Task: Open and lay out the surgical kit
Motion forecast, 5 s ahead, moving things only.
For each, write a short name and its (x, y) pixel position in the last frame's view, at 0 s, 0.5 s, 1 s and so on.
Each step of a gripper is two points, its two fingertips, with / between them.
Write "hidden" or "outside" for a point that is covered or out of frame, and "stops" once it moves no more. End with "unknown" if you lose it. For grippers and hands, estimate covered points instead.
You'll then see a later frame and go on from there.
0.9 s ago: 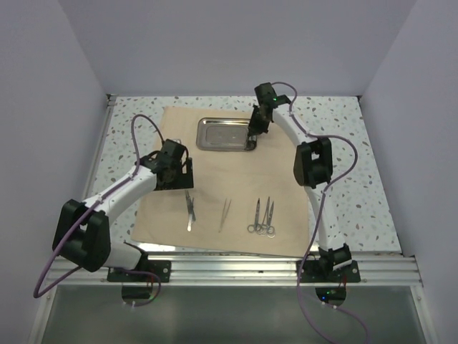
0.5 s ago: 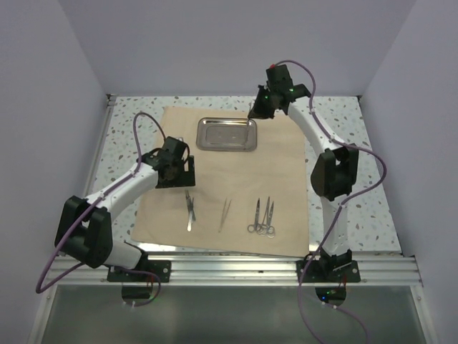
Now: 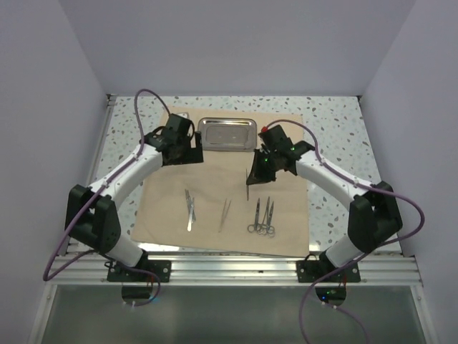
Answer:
steel tweezers: (248, 184) (235, 198) (226, 212) (231, 215) stops
slim steel tweezers: (230, 145) (230, 145) (230, 145) (230, 145) (230, 145) (230, 145) (230, 145) (230, 145) (231, 142) (234, 143) (235, 212)
robot's left gripper: (176, 162)/(199, 160) (181, 153)/(204, 151) (172, 155)/(196, 152) (167, 156)/(191, 154) (168, 158)/(191, 156) (171, 161)/(194, 159) (170, 165)/(192, 162) (165, 165)/(188, 162) (166, 166)/(188, 163) (164, 151)/(187, 147) (160, 156)/(183, 151)
robot's right gripper: (248, 182)/(248, 182) (235, 196)/(235, 196) (225, 209)/(227, 210) (226, 140)/(241, 147) (245, 119)/(258, 123) (245, 129)/(257, 132) (239, 133)/(249, 135) (246, 138)/(248, 138) (246, 140)/(246, 140) (247, 134)/(247, 134) (234, 204)/(234, 204)

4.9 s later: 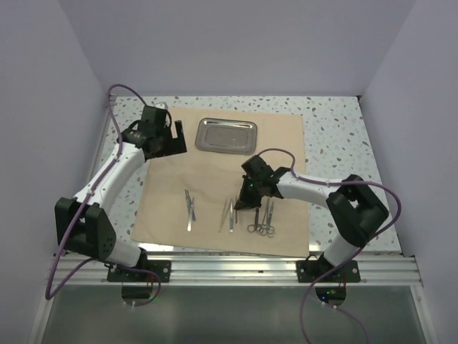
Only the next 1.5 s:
slim steel tweezers: (236, 209) (229, 222) stops
robot's left gripper: (161, 154)/(184, 150) (157, 161)/(180, 156) (155, 155)/(179, 150) (148, 147)/(173, 142)
robot's right gripper: (236, 207)/(236, 207) (213, 204)/(234, 212) (245, 157)/(271, 158) (287, 174)/(317, 172)

